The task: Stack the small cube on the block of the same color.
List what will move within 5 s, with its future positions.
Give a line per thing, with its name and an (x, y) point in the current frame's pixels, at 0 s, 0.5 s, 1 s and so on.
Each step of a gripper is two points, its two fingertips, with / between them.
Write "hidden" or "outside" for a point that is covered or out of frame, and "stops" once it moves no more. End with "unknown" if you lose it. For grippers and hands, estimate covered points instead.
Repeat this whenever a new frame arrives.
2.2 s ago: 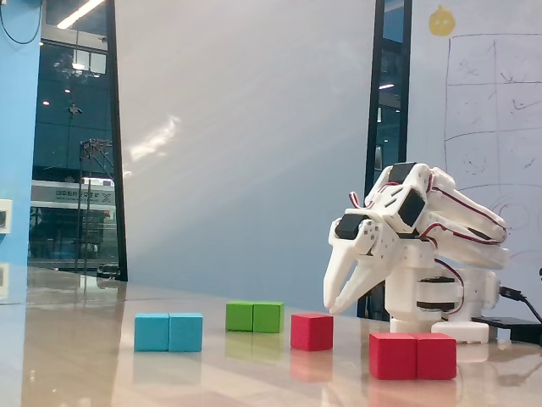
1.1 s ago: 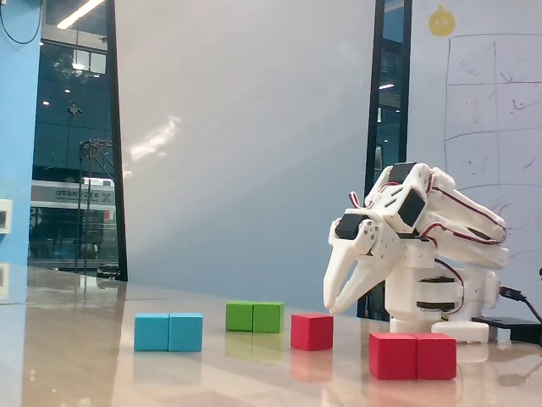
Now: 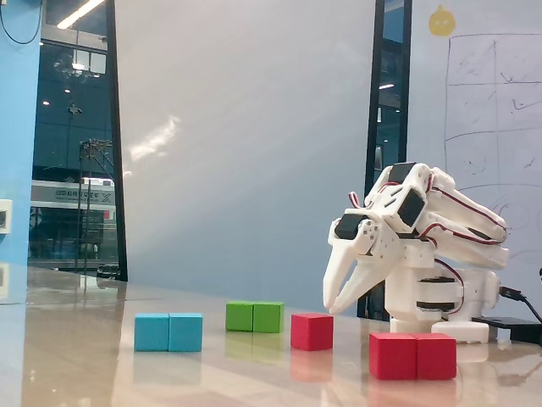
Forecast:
gripper: (332, 312)/(332, 312) (332, 312)/(332, 312) (327, 284)/(327, 284) (303, 224)/(303, 224) (328, 266)/(328, 266) (314, 278)/(314, 278) (331, 294)/(296, 300) (332, 314)/(285, 326) (332, 327)/(284, 340) (314, 332)/(263, 342) (318, 333)/(268, 343)

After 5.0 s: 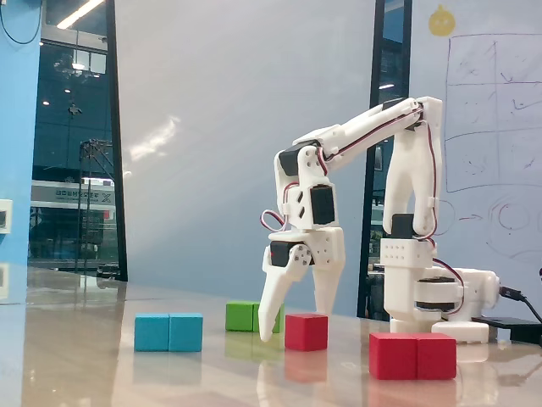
red cube: (306, 332) (306, 332) (303, 327) (296, 306) (341, 275) (386, 243) (413, 241) (413, 283) (413, 311) (413, 315) (413, 317)
gripper: (318, 333)/(268, 343) (320, 336)/(290, 342) (319, 336)/(296, 341) (288, 310)/(264, 308) (302, 234)/(285, 217) (414, 228)/(411, 218) (417, 262)/(414, 260) (418, 298)/(415, 303) (417, 316)/(414, 322) (417, 320)/(414, 327) (417, 320)/(414, 328)

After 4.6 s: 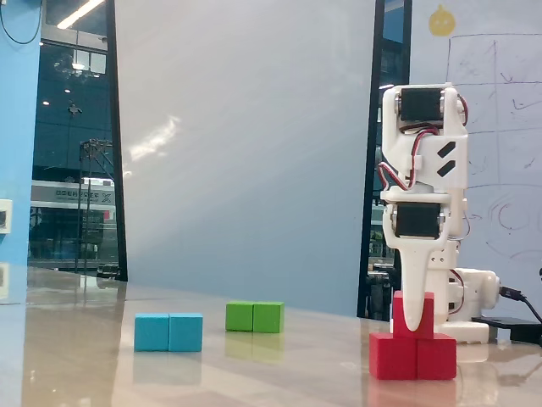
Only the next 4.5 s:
gripper: (417, 320)/(414, 327) (417, 320)/(413, 330) (385, 317)/(369, 329) (281, 307)/(239, 313) (278, 296)/(244, 294) (299, 301)/(298, 301) (322, 321)/(322, 321) (327, 309)/(327, 309) stops

